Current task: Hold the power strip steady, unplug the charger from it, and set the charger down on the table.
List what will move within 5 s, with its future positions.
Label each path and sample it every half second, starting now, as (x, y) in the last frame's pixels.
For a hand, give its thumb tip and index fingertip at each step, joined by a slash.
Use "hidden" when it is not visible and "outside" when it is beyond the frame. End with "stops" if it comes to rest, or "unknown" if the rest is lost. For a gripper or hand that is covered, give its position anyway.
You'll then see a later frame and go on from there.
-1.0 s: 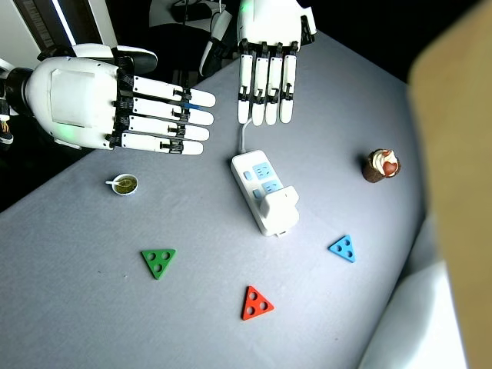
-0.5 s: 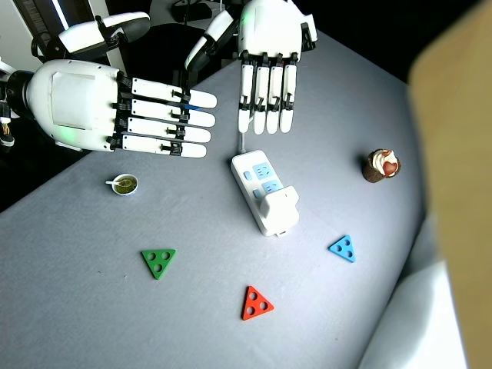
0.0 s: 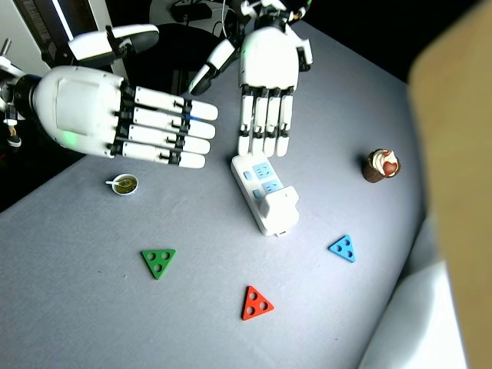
white charger: (280, 202) (280, 202) (280, 202) (280, 202) (280, 202) (280, 202) (280, 202) (280, 202) (280, 202) (278, 203) (279, 175)
left robot hand: (157, 34)/(217, 113) (182, 107)/(227, 169) (204, 161)/(247, 210) (226, 166)/(268, 223) (240, 174)/(280, 231) (259, 172)/(298, 228) (270, 171)/(310, 227) (274, 180)/(314, 233) (274, 188)/(304, 222) (272, 192)/(288, 215) (265, 168)/(292, 190)
right robot hand: (192, 93)/(243, 155) (190, 113)/(238, 172) (192, 123)/(239, 181) (193, 128)/(238, 183) stops

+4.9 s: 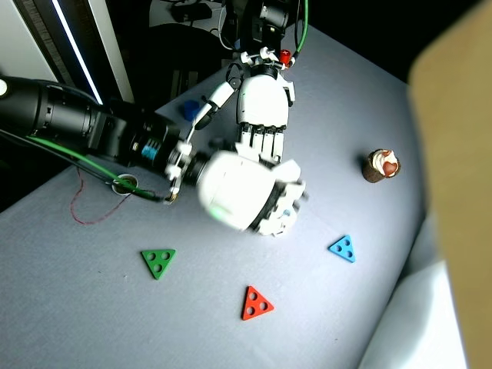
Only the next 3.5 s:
white charger: (282, 175) (264, 175) (238, 177) (215, 190) (209, 190) stops
left robot hand: (269, 168)/(296, 191) (250, 165)/(277, 188) (229, 166)/(251, 183) (211, 172)/(230, 188) (190, 143)/(231, 167) (168, 105)/(238, 140) (136, 60)/(210, 108) (132, 36)/(202, 114)
right robot hand: (194, 128)/(241, 182) (194, 128)/(241, 182) (194, 128)/(241, 182) (194, 128)/(241, 182) (195, 127)/(242, 182) (195, 125)/(242, 181) (205, 108)/(260, 171) (201, 92)/(266, 158)

